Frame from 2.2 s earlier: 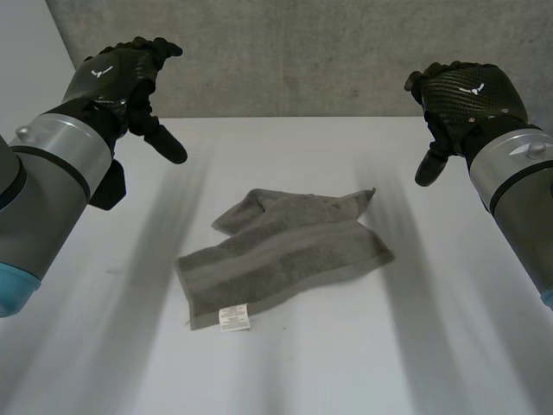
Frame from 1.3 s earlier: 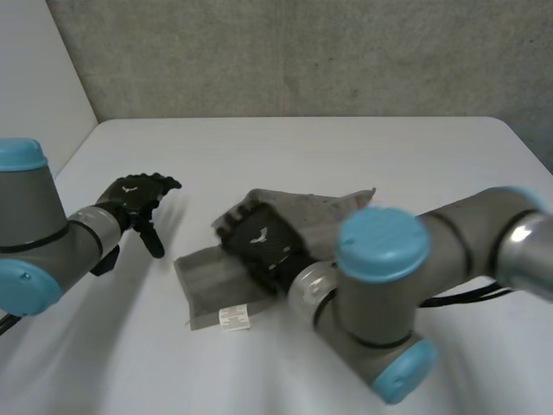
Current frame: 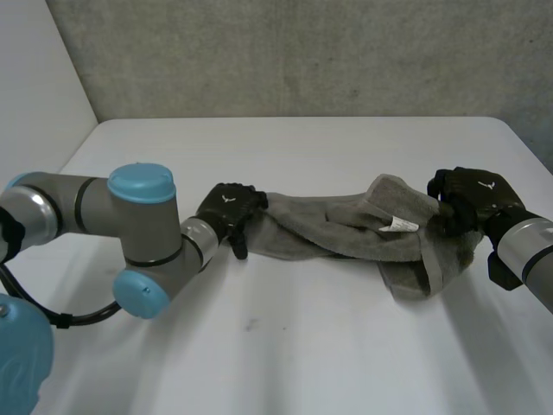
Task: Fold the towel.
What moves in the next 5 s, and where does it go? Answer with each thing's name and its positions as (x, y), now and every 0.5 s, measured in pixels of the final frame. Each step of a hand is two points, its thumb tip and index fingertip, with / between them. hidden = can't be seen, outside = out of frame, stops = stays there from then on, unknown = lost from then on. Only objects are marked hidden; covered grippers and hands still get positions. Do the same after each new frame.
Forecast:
gray towel: (373, 233) (373, 233) (374, 237) (370, 233) (375, 230) (397, 238) (391, 249) stops
left robot hand: (242, 256)/(264, 206) (237, 259)/(258, 221) (241, 253)/(263, 220) (237, 225)/(253, 204) (221, 204)/(237, 182) (208, 230)/(233, 184) (247, 263)/(270, 229) (250, 262)/(271, 231) (250, 251)/(267, 228) (258, 247)/(278, 225) (263, 251)/(280, 233)
right robot hand: (446, 227)/(433, 196) (444, 227)/(429, 196) (443, 233)/(428, 203) (446, 223)/(431, 194) (451, 209)/(434, 180) (453, 206)/(428, 173) (439, 228)/(419, 193) (429, 233)/(416, 201) (429, 236)/(414, 205) (429, 239)/(411, 210) (429, 242)/(410, 213)

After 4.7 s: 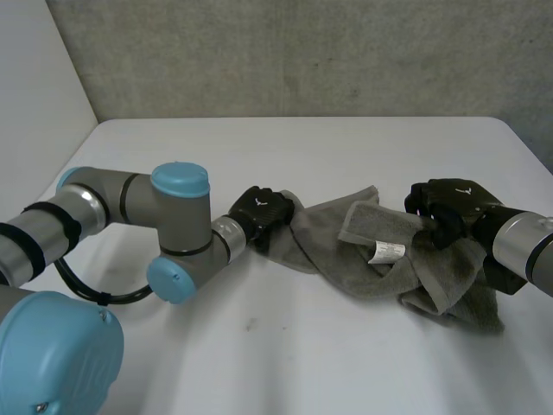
gray towel: (390, 252) (390, 252) (387, 249) (367, 183) (346, 236) (322, 141) (310, 217) (302, 262) (302, 262) (302, 261) (307, 262)
left robot hand: (263, 249)/(286, 224) (264, 252)/(276, 239) (250, 229)/(264, 219) (147, 173)/(158, 162) (163, 189)/(174, 179) (143, 108)/(153, 97) (160, 166)/(170, 156) (170, 201)/(179, 191) (174, 207)/(181, 197) stops
right robot hand: (429, 241)/(410, 212) (429, 243)/(410, 214) (429, 239)/(410, 210) (480, 128)/(484, 86) (417, 205)/(406, 172) (415, 114)/(406, 76) (418, 155)/(398, 100) (414, 239)/(356, 174) (356, 324)/(336, 307) (372, 307)/(353, 289) (412, 291)/(381, 248)

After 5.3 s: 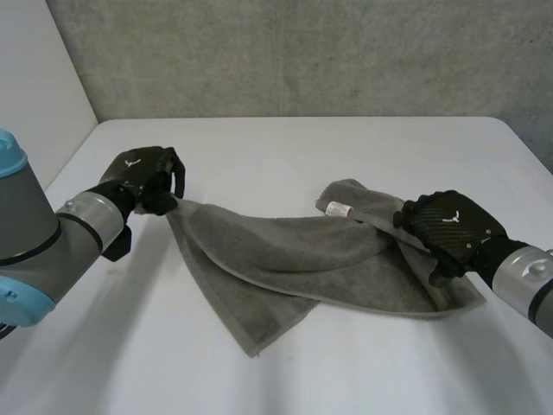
gray towel: (311, 263) (311, 263) (310, 260) (309, 258) (314, 265) (311, 239) (282, 161) (271, 210) (271, 218) stops
left robot hand: (172, 206)/(180, 196) (173, 209)/(180, 201) (173, 211)/(180, 203) (173, 213)/(180, 205) (148, 234)/(159, 226) (124, 200)/(138, 191) (127, 97)/(138, 85) (133, 229)/(144, 209) (128, 281)/(151, 224) (126, 302)/(164, 241) (135, 292)/(170, 242)
right robot hand: (435, 281)/(397, 223) (450, 330)/(408, 273) (450, 316)/(413, 271) (450, 301)/(419, 269) (464, 269)/(435, 247) (473, 185)/(448, 170) (438, 93)/(414, 73) (395, 253)/(365, 224) (403, 281)/(373, 252) (417, 267)/(391, 235) (418, 266)/(393, 234)

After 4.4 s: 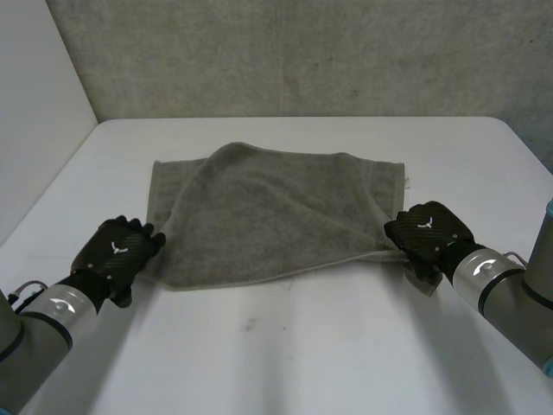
gray towel: (272, 217) (273, 218) (277, 223) (291, 239) (303, 253) (303, 249) (291, 231) (291, 231) (291, 231) (294, 230) (312, 236)
left robot hand: (124, 303)/(162, 240) (133, 294)/(169, 241) (138, 289)/(171, 247) (129, 305)/(160, 269) (124, 310)/(152, 280) (142, 266)/(163, 240) (157, 215)/(174, 189) (157, 220)/(174, 178) (157, 226)/(174, 167) (164, 238)/(183, 171) (167, 243)/(187, 175)
right robot hand: (416, 267)/(391, 235) (417, 266)/(392, 234) (427, 268)/(402, 236) (470, 282)/(442, 252) (499, 283)/(469, 254) (466, 235)/(435, 208) (419, 204)/(395, 180) (438, 219)/(411, 183) (456, 234)/(427, 186) (471, 244)/(448, 205) (422, 224)/(398, 190)

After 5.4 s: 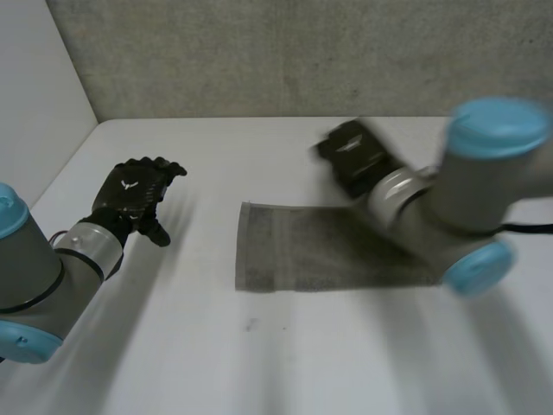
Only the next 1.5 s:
gray towel: (334, 243) (312, 246) (327, 248) (294, 249)
left robot hand: (165, 242)/(185, 173) (167, 245)/(188, 175) (177, 249)/(199, 179) (198, 227)/(214, 152)
right robot hand: (351, 192)/(318, 153) (341, 239)/(296, 187) (416, 247)/(391, 219) (342, 242)/(312, 178)

